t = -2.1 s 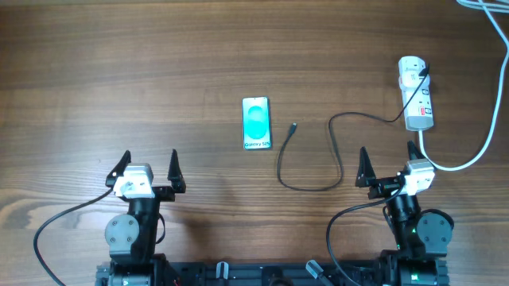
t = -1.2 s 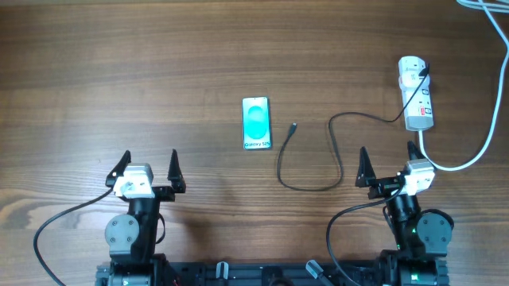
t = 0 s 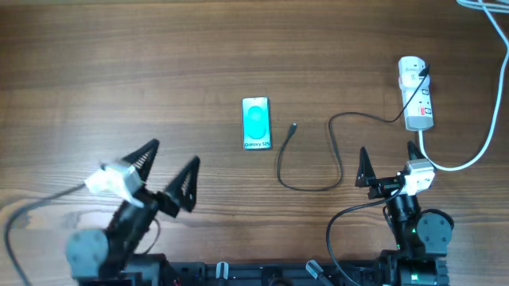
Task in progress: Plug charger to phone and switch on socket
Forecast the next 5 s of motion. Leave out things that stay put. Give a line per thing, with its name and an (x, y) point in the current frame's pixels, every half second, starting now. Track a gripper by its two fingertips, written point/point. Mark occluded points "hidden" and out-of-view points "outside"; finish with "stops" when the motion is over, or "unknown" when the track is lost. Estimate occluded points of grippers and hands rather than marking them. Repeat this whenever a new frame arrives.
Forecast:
robot's left gripper: (156, 139)/(195, 155) (196, 143)/(228, 133) (225, 109)/(264, 102) (234, 113)/(271, 108) (239, 116)/(274, 115) (238, 121)/(273, 120) (241, 121)/(275, 120) stops

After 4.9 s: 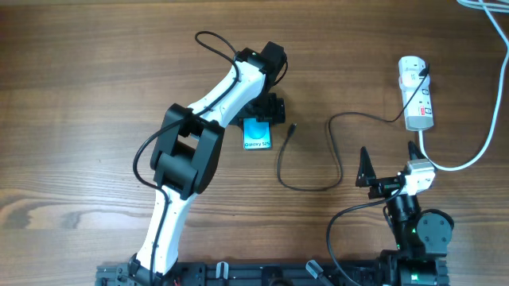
blue-screen smartphone: (256, 123) (256, 123) (252, 130) (280, 90) (265, 68) (253, 61) stops
robot's left gripper: (240, 124)/(275, 124) (245, 124)/(270, 124) (242, 130)/(266, 127) (272, 97)/(287, 77) (269, 82)/(273, 50) (249, 74)/(250, 38) stops
robot's right gripper: (364, 148)/(408, 143) (364, 148)/(408, 143) (364, 148)/(408, 143) (364, 148)/(408, 143) (364, 148)/(408, 143) (364, 148)/(408, 143) (364, 148)/(408, 143) (360, 155)/(375, 141) (374, 131)/(408, 130) (336, 124)/(371, 119) (252, 110)/(304, 91)

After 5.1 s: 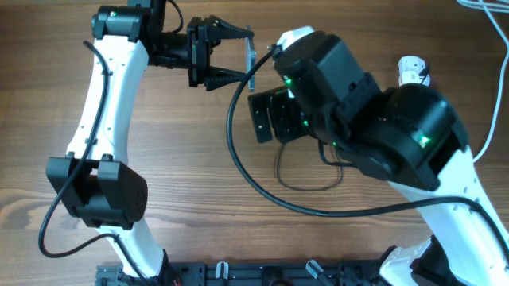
robot's left gripper: (249, 72)/(250, 38) (248, 72)/(250, 37) (248, 72)/(250, 37) (248, 72)/(250, 37) (248, 73)/(250, 38) (248, 73)/(252, 40) (248, 74)/(252, 40) (249, 72)/(253, 38) (249, 70)/(253, 37) (249, 71)/(253, 36) (248, 77)/(253, 28)
robot's right gripper: (254, 105)/(308, 87) (363, 46)/(420, 63) (338, 51)/(392, 65) (324, 58)/(377, 68) (252, 90)/(296, 72) (232, 82)/(272, 76) (242, 62)/(267, 60) (242, 61)/(264, 60) (244, 58)/(260, 57) (250, 56)/(256, 55) (253, 55)/(255, 55)

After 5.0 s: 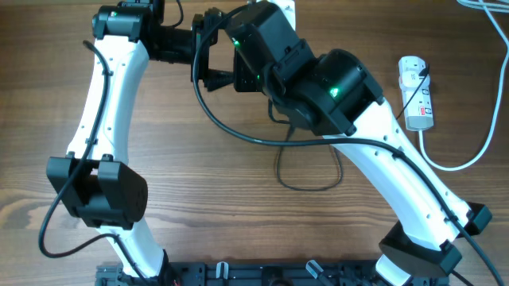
blue-screen smartphone: hidden hidden (247, 57) (247, 56) (245, 54) (230, 56) (200, 83) (189, 93) (185, 94) (182, 94) (181, 95)
robot's left gripper: (248, 75)/(253, 30) (247, 77)/(253, 29) (249, 68)/(252, 40) (249, 60)/(251, 49) (250, 55)/(250, 54) (232, 52)/(232, 52) (191, 77)/(192, 77) (172, 85)/(172, 85) stops
robot's right gripper: (253, 55)/(255, 55) (260, 55)/(261, 56) (257, 61)/(258, 62) (256, 55)/(256, 56) (251, 47)/(259, 73) (297, 32)/(330, 75) (310, 65)/(353, 85) (281, 110)/(317, 120) (281, 130)/(310, 138) (280, 131)/(303, 137) (281, 131)/(303, 139)

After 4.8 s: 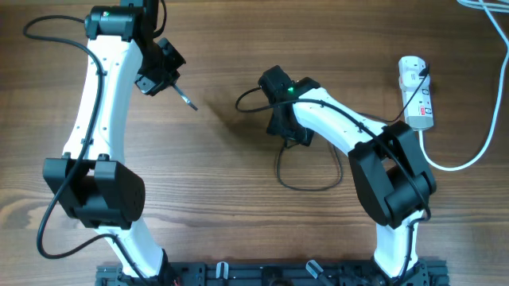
blue-screen smartphone: (181, 95) (181, 95) (181, 95) (181, 95) (181, 95) (181, 95) (206, 81) (230, 67) (254, 53) stops
black charger cable: (334, 142) (334, 142) (334, 142) (334, 142) (334, 142) (334, 142) (330, 141) (327, 140) (323, 138) stops
robot's left gripper: (172, 83)/(172, 83) (172, 83)/(172, 83) (172, 83)/(172, 83) (172, 83)/(172, 83) (172, 83)/(172, 83) (172, 83)/(172, 82) (217, 28)/(217, 28) (253, 49)/(254, 49) (254, 54)/(254, 54) stops
robot's right gripper: (280, 130)/(302, 137) (281, 132)/(301, 141) (287, 135)/(296, 139) (287, 136)/(293, 139) (287, 135)/(291, 137) (289, 136)/(289, 136) (274, 131)/(274, 131) (250, 132)/(250, 132) (255, 116)/(255, 116) stops

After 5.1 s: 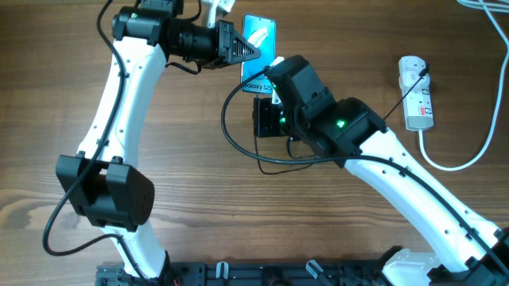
blue-screen smartphone: (258, 53) (258, 53) (258, 53) (258, 52) (256, 52) (253, 51) (252, 56) (237, 71) (245, 97) (250, 102) (251, 102)
black charger cable: (323, 137) (323, 137) (323, 137) (323, 136) (322, 135) (321, 134) (320, 136) (316, 142) (319, 149) stops
robot's left gripper: (257, 54)/(257, 54) (257, 53)/(257, 53) (257, 53)/(257, 53) (257, 53)/(257, 53) (255, 52)/(255, 52) (252, 53)/(252, 52) (253, 56)/(253, 55) (234, 68)/(234, 68) (247, 99)/(248, 99) (248, 103)/(249, 102) (248, 108)/(253, 107)
robot's right gripper: (256, 114)/(257, 114) (255, 113)/(256, 113) (255, 113)/(255, 113) (255, 112)/(256, 112) (254, 108)/(254, 108) (250, 106)/(252, 106) (244, 99)/(263, 98) (251, 125)/(291, 125) (253, 128)/(294, 129) stops

